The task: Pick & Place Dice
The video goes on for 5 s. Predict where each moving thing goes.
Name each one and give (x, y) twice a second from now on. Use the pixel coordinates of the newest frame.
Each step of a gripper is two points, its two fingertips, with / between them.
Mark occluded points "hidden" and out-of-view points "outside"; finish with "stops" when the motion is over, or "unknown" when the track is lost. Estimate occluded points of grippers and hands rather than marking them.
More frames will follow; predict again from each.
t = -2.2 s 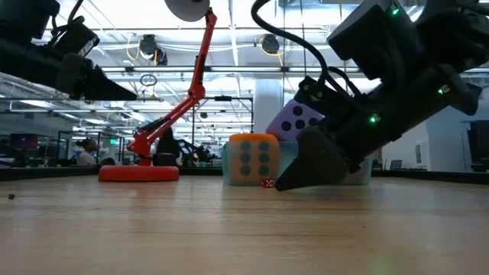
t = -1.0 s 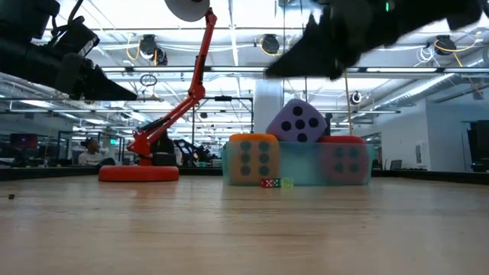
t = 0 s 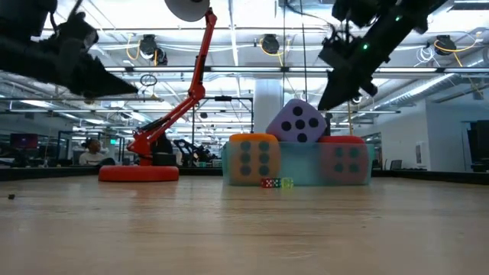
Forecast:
robot's left gripper: (138, 88)/(138, 88) (139, 53)/(138, 52) (139, 58)/(138, 56) (138, 57)/(137, 55) (137, 62)/(136, 60) (136, 71)/(135, 69) (137, 74)/(137, 73) (206, 101)/(206, 101) (237, 145)/(237, 145) (237, 152)/(238, 152) (246, 139)/(247, 140)
robot's right gripper: (320, 106)/(322, 107) (321, 127)/(323, 128) (320, 140)/(323, 140) (315, 127)/(324, 129) (332, 26)/(333, 31) (354, 35)/(353, 35) (361, 71)/(361, 71) (358, 76)/(358, 77) (357, 68)/(357, 68) (353, 68)/(353, 68) (353, 66)/(353, 66)

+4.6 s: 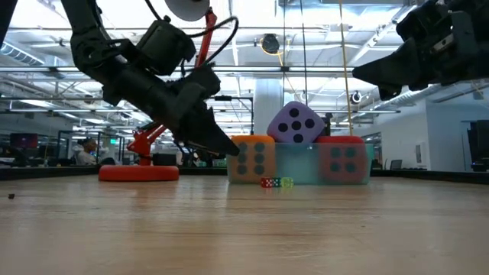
translucent teal bin of large foam dice: (300, 163) (300, 163) (300, 163) (301, 163) (306, 163) stops
robot's left gripper: (238, 152)/(238, 151) (245, 140)/(247, 141) (260, 161)/(261, 165) (264, 176)/(266, 181) (264, 183)/(266, 189) (266, 184)/(267, 187) (257, 185)/(257, 186) (216, 89)/(215, 89) (168, 67)/(166, 66) (224, 78)/(224, 78) (248, 132)/(248, 132)
robot's right gripper: (353, 68)/(353, 68) (353, 66)/(353, 66) (353, 64)/(353, 65) (353, 66)/(353, 66) (353, 64)/(352, 64) (353, 65)/(352, 65) (353, 65)/(353, 65) (353, 64)/(352, 64) (352, 57)/(352, 58) (348, 61)/(348, 61) (348, 54)/(348, 54)

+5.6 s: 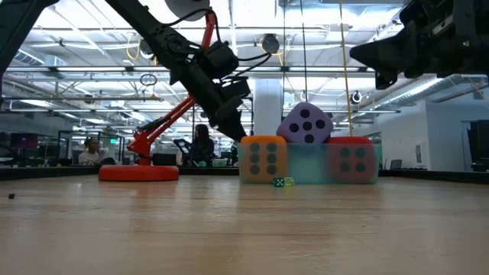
robot's left gripper: (247, 141)/(248, 141) (245, 138)/(251, 139) (237, 107)/(241, 106) (170, 10)/(169, 9) outside (100, 32)/(99, 32) (104, 53)/(104, 53) (105, 54)/(104, 54) (105, 53)/(105, 53) stops
robot's right gripper: (350, 48)/(350, 48) (350, 48)/(350, 48) (350, 52)/(350, 52) (351, 33)/(351, 33) (349, 39)/(348, 39) (348, 38)/(347, 38) (345, 34)/(345, 34) (326, 62)/(326, 62) (319, 66)/(319, 66) (305, 58)/(305, 58) (291, 97)/(290, 96)

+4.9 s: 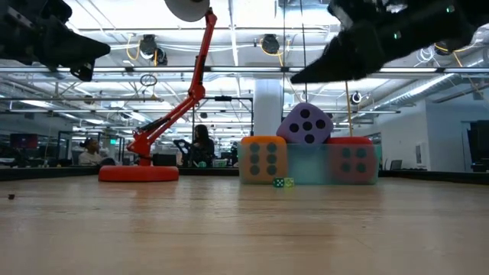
robot's right gripper: (289, 79)/(290, 80) (283, 154)/(283, 149) (283, 164)/(283, 159) (288, 171)/(289, 166) (289, 186)/(287, 177) (292, 184)/(291, 173) (288, 187)/(287, 181) (290, 190)/(289, 185) (286, 184)/(285, 182) (275, 85)/(275, 86) (305, 70)/(306, 70)

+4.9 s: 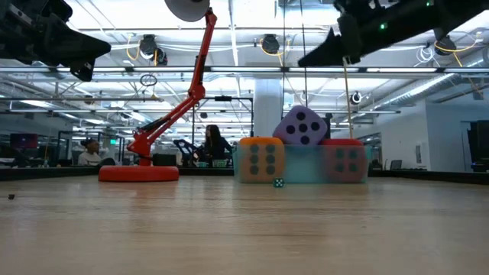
robot's left gripper: (109, 50)/(107, 48) (109, 50)/(107, 48) (109, 50)/(107, 49) (109, 52)/(107, 51) (109, 53)/(107, 52) (109, 54)/(107, 52) (108, 56)/(106, 54) (120, 57)/(120, 57) (201, 63)/(200, 63) (273, 144)/(273, 146) (282, 153)/(285, 163)
robot's right gripper: (300, 60)/(301, 60) (320, 109)/(323, 109) (323, 139)/(325, 139) (317, 134)/(327, 134) (315, 27)/(314, 32) outside (375, 21)/(375, 21) (365, 53)/(365, 53) (362, 63)/(362, 64) (359, 71)/(359, 71) (359, 72)/(359, 72)

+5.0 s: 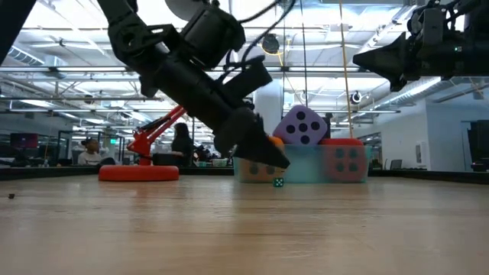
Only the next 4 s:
robot's left gripper: (282, 153)/(285, 163) (274, 167)/(277, 174) (277, 169)/(280, 175) (275, 192)/(276, 198) (267, 199)/(267, 201) (253, 112)/(253, 112) (166, 8)/(163, 5) (124, 30)/(121, 28) (139, 47)/(137, 45)

